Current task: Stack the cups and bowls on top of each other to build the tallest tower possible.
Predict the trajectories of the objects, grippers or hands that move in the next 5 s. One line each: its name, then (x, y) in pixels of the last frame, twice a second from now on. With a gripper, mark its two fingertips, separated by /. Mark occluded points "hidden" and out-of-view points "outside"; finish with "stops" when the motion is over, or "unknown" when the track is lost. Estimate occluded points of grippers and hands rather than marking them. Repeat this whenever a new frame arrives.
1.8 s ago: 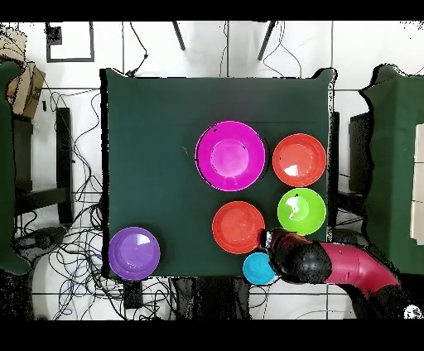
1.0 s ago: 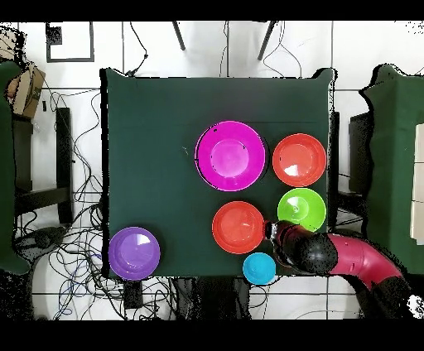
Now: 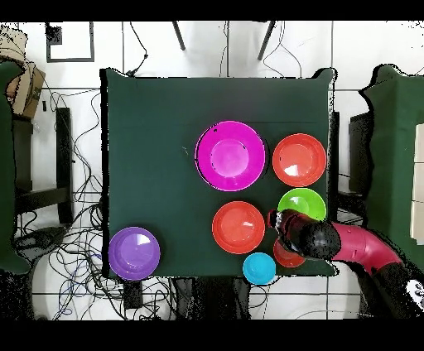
green bowl: (301, 211) (302, 211) (303, 211) (305, 211) (309, 210) (318, 211) (317, 209) (295, 198) (281, 190) (302, 187) (287, 178)
gripper: (273, 212)/(285, 213) (277, 208)/(289, 210) (276, 205)/(288, 207) (280, 204)/(283, 204) (287, 203)/(288, 203) (299, 207)/(299, 207) (297, 207)/(297, 207) (268, 195)/(268, 195) (253, 193)/(253, 193) (276, 180)/(276, 180) (263, 168)/(263, 168)

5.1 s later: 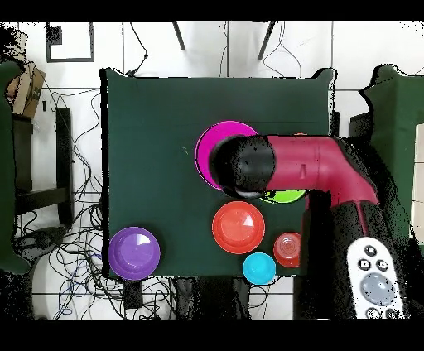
green bowl: (282, 176) (270, 178) (298, 181) (305, 183) (301, 181) (290, 178) (278, 181) (270, 184) (265, 182) (261, 177) (255, 172)
gripper: (251, 166)/(251, 166) (244, 168)/(244, 168) (272, 178)/(272, 178) (278, 175)/(278, 175) (271, 173)/(271, 173) (259, 170)/(259, 170) (252, 173)/(252, 173) (244, 175)/(244, 175) (240, 172)/(240, 172) (236, 164)/(236, 164) (232, 162)/(232, 162)

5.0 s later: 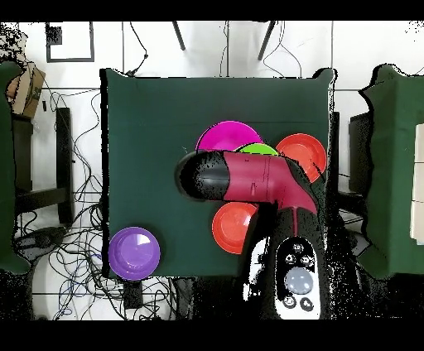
green bowl: (255, 172) (252, 176) (246, 175) (245, 175) (246, 176) (247, 175) (246, 170) (245, 160) (243, 155) (240, 155) (238, 156)
gripper: (232, 162)/(232, 162) (230, 164)/(230, 164) (224, 163)/(224, 163) (222, 163)/(222, 163) (225, 164)/(225, 164) (224, 161)/(224, 161) (224, 153)/(224, 153) (224, 143)/(224, 143) (223, 139)/(223, 139) (218, 140)/(218, 140) (219, 140)/(219, 140)

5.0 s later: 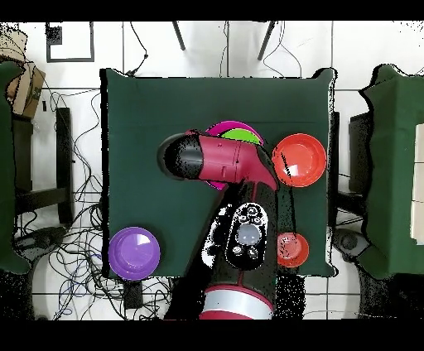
green bowl: (238, 156) (247, 155) (247, 156) (242, 157) (241, 159) (233, 150) (231, 148) stops
large magenta bowl: (230, 156) (230, 156) (230, 156) (230, 156) (230, 156) (230, 151) (231, 150) stops
gripper: (219, 140)/(219, 140) (226, 139)/(226, 139) (224, 139)/(224, 139) (221, 139)/(221, 139) (220, 142)/(220, 142) (214, 140)/(226, 147) (214, 140)/(227, 147) (219, 143)/(232, 151) (248, 151)/(260, 161) (270, 160)/(281, 169) (266, 166)/(278, 173)

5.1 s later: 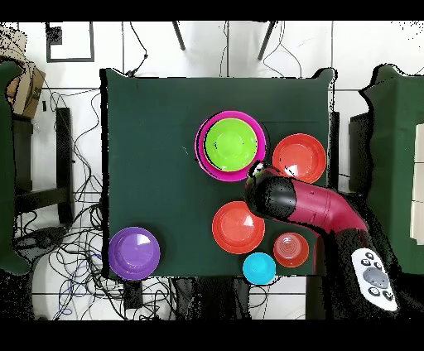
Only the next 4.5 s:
green bowl: (231, 144) (233, 140) (221, 148) (204, 113) (195, 101) stops
large magenta bowl: (231, 146) (233, 142) (221, 148) (206, 120) (196, 113) stops
green cup: hidden (210, 160) hidden (206, 148) (203, 142) stops
magenta cup: hidden hidden hidden (237, 133) (237, 124) (236, 126) (235, 130) stops
gripper: (264, 165)/(276, 173) (263, 164)/(275, 171) (262, 162)/(274, 169) (260, 157)/(272, 164) (262, 158)/(274, 164) (263, 157)/(276, 164) (261, 159)/(273, 166) (253, 160)/(265, 166) (248, 159)/(261, 164) (244, 167)/(258, 172)

